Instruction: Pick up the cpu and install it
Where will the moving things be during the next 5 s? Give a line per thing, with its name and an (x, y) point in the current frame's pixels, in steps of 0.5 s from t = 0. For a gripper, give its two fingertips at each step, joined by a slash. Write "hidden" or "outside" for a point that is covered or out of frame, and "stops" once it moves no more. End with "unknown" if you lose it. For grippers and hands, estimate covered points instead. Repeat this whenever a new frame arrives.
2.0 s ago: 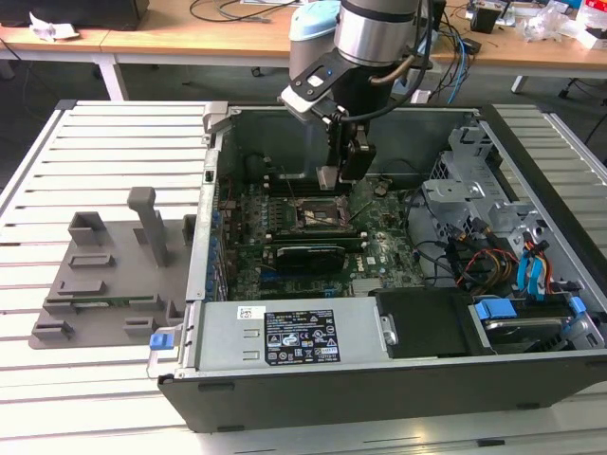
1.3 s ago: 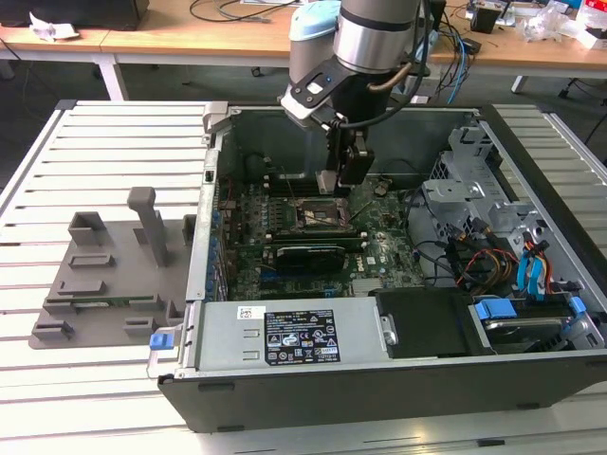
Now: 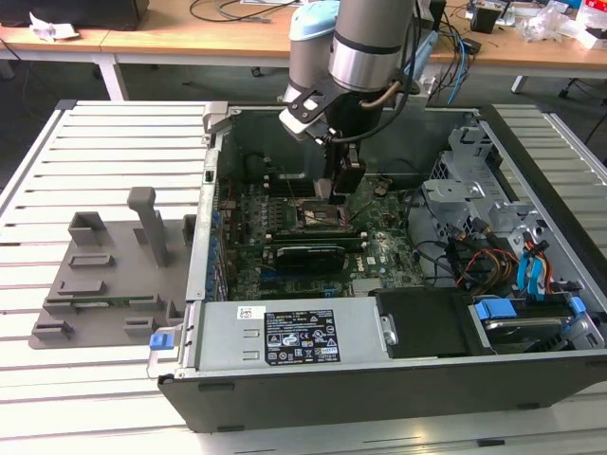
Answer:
silver square CPU: (325, 189) (324, 193) (323, 199) (322, 206) (321, 209) stops
gripper: (335, 202)/(330, 183) (333, 207)/(328, 187) (330, 212)/(326, 192) (327, 218)/(323, 198) (325, 222)/(321, 202) (323, 224)/(319, 205) stops

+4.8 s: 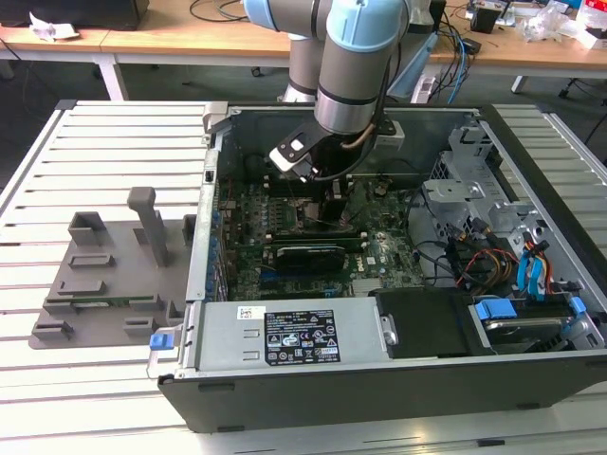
gripper: (323, 227)/(319, 205) (322, 226)/(319, 204) (322, 225)/(319, 202) (323, 221)/(319, 198) (322, 207)/(321, 200) (322, 200)/(322, 199) (323, 197)/(323, 196) (323, 192)/(323, 192) (324, 188)/(324, 188) (325, 181)/(325, 181) (326, 173)/(326, 173)

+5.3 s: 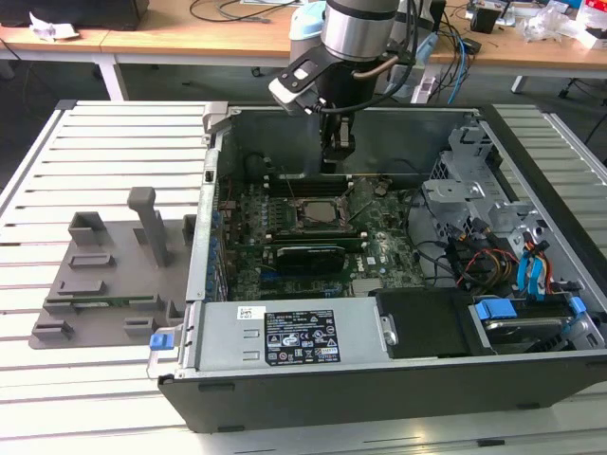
metal CPU socket retention frame: (357, 199) (357, 199) (357, 199) (357, 199) (357, 199) (357, 199) (356, 199) (356, 198) (351, 197) (344, 195) (329, 205)
gripper: (326, 171)/(326, 171) (326, 171)/(326, 171) (326, 171)/(326, 171) (329, 171)/(329, 171) (351, 172)/(351, 172) (376, 179)/(376, 179) (381, 185)/(381, 185) (379, 190)/(379, 189) (367, 190)/(366, 190) (356, 190)/(356, 190) (341, 192)/(341, 191)

